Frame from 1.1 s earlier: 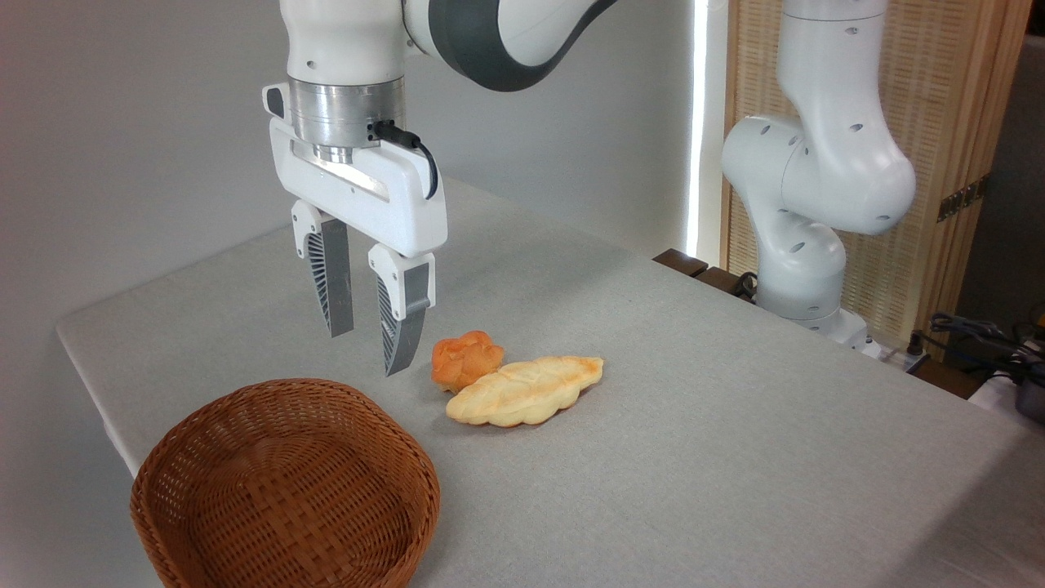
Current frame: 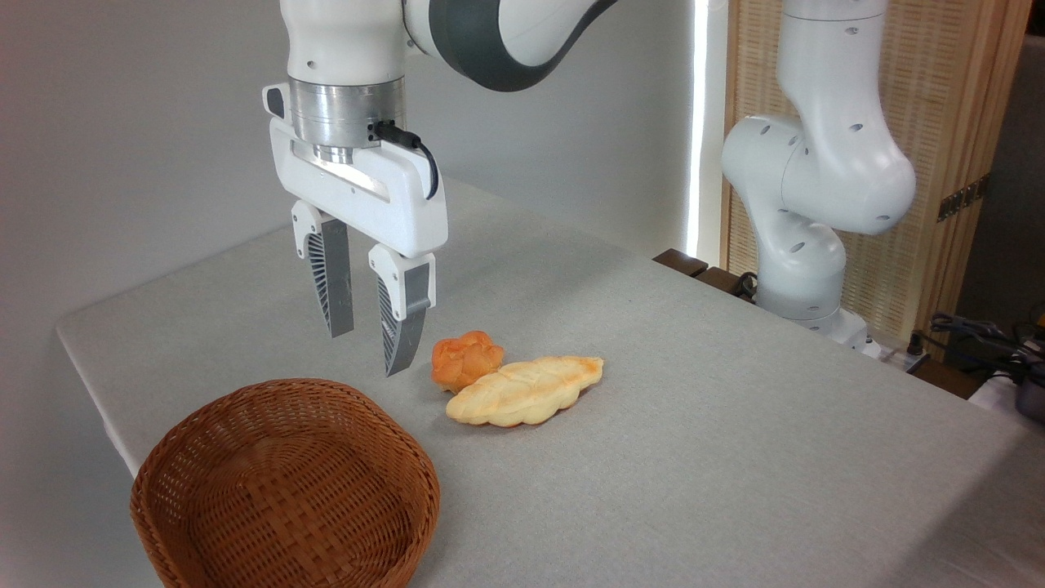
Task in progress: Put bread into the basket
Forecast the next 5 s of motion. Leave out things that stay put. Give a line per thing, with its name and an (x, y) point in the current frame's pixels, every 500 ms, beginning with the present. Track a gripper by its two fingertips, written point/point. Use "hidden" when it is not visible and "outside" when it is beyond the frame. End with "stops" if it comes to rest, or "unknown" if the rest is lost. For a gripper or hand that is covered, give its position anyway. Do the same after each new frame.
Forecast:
white gripper with gray fingers: (397, 371)/(341, 333) (397, 371)/(341, 333) (397, 371)/(341, 333) (398, 371)/(342, 333) (398, 371)/(343, 333) (396, 370)/(343, 333) (395, 369)/(343, 332) (407, 369)/(354, 332) (447, 369)/(407, 336) (459, 372)/(430, 341) (471, 375)/(454, 345)

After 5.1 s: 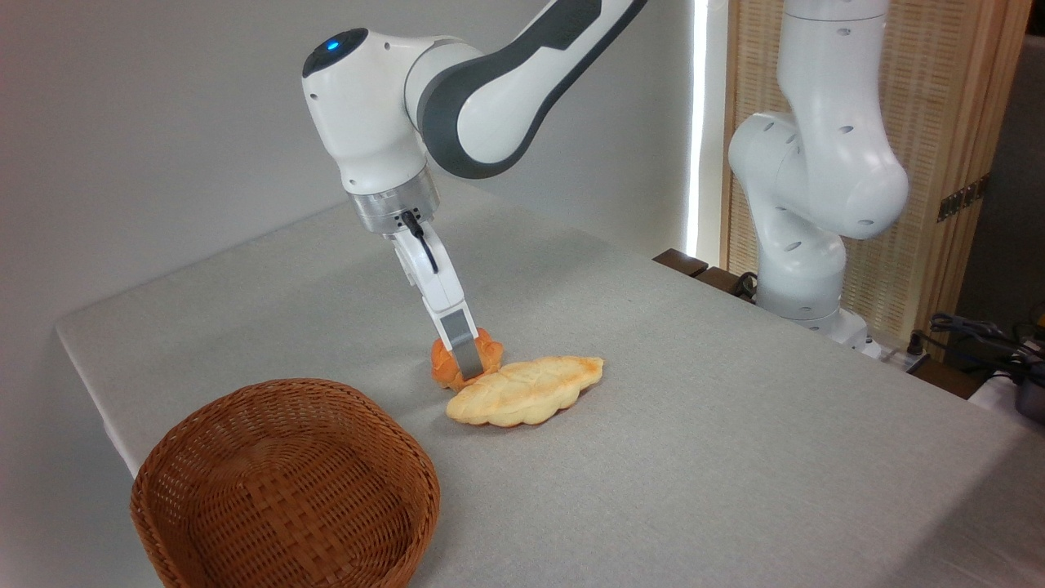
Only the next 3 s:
round orange bread roll: (467, 359) (459, 357) (426, 351) (329, 390) (307, 417) (302, 437) (296, 457)
white gripper with gray fingers: (473, 376)/(459, 346) (462, 368)/(450, 342) (429, 356)/(413, 334) (335, 393)/(314, 368) (314, 418)/(291, 388) (353, 400)/(322, 366) (403, 373)/(360, 336)

